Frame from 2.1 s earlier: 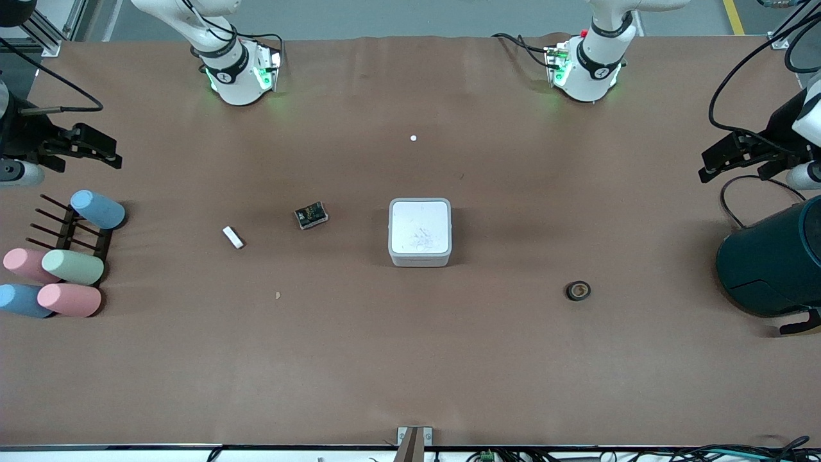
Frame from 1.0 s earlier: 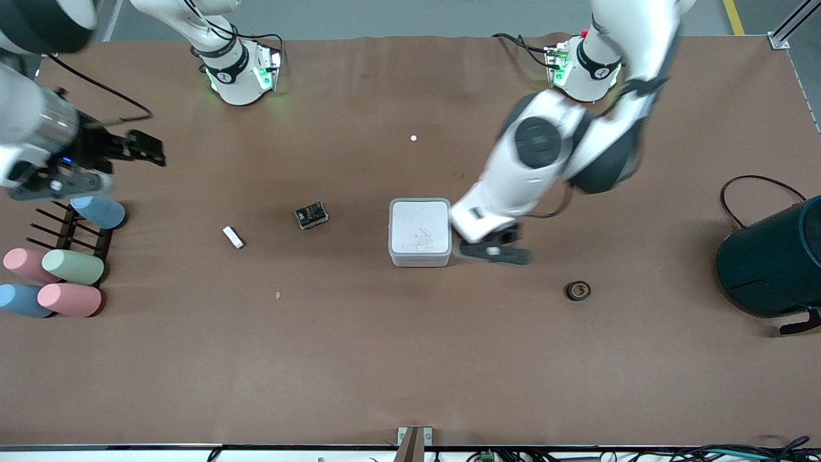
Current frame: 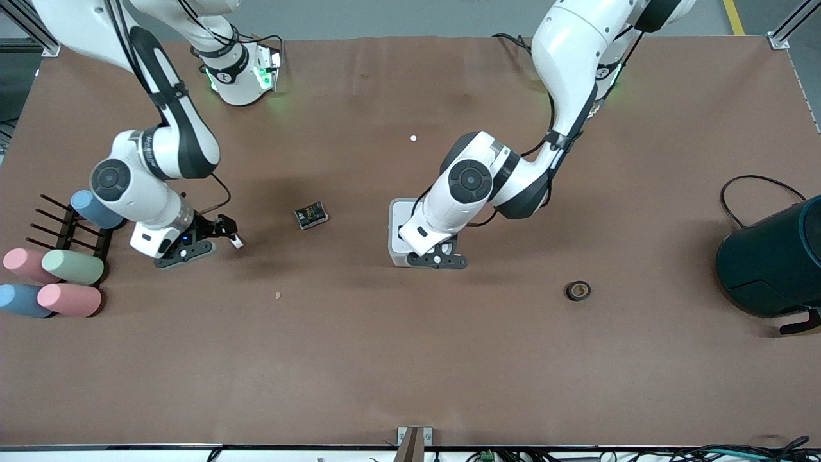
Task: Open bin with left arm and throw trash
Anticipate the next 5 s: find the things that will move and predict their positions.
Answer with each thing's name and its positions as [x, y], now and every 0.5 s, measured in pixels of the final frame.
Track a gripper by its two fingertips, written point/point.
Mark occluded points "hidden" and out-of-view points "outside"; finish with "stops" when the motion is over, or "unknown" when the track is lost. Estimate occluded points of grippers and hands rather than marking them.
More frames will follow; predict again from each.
small white stick: [233, 237] [233, 237] [243, 239] [253, 240] [281, 237] [347, 228] [409, 226] hidden hidden [399, 225] [399, 225]
robot's left gripper: [418, 244]/[418, 244] [496, 253]/[499, 253] [571, 284]/[597, 293] [563, 283]/[597, 297] [564, 288]/[587, 297] [568, 286]/[588, 294] [511, 271]/[530, 276] [485, 260]/[505, 264] [480, 257]/[499, 260] [438, 230]/[457, 232] [431, 226]/[448, 228]
robot's right gripper: [198, 250]/[232, 238] [215, 247]/[246, 235] [226, 245]/[250, 235] [238, 244]/[245, 242] [275, 245]/[282, 245] [350, 237]/[357, 238] [403, 238]/[409, 239] [397, 226]/[422, 229] [375, 223]/[411, 229] [311, 235]/[347, 244] [289, 231]/[322, 232]

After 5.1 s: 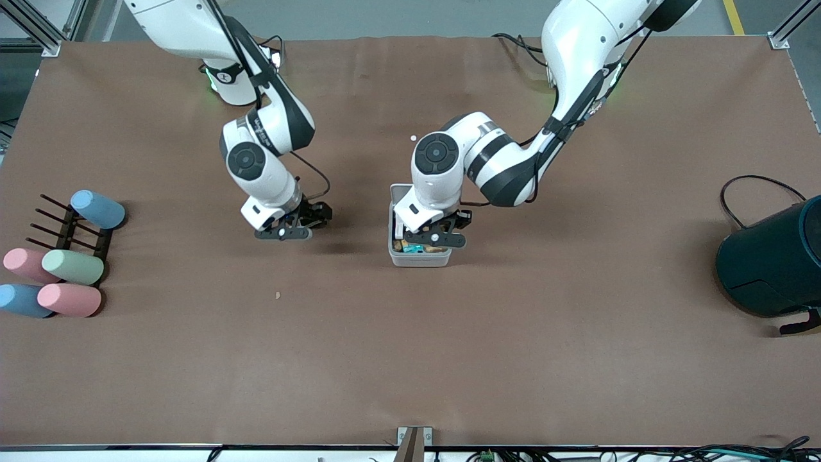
small black circuit module: [310, 216] [310, 216] [310, 216] [316, 217] [361, 224] [395, 229] [417, 230] [413, 236] stops
robot's left gripper: [432, 228]/[448, 229] [430, 234]/[465, 237] [454, 244]/[495, 244] [597, 253]/[645, 250] [678, 197]/[733, 191] [701, 195]/[757, 191] [704, 193]/[760, 190] [717, 192]/[774, 188] [724, 194]/[780, 189] stops
robot's right gripper: [291, 223]/[323, 223] [292, 214]/[324, 213] [297, 219]/[325, 217] [301, 220]/[317, 220] [334, 233]/[352, 235] [397, 238]/[414, 240] [401, 231]/[427, 234] [383, 230]/[419, 236] [263, 211]/[302, 225] [117, 173]/[161, 176] [73, 166]/[123, 163]

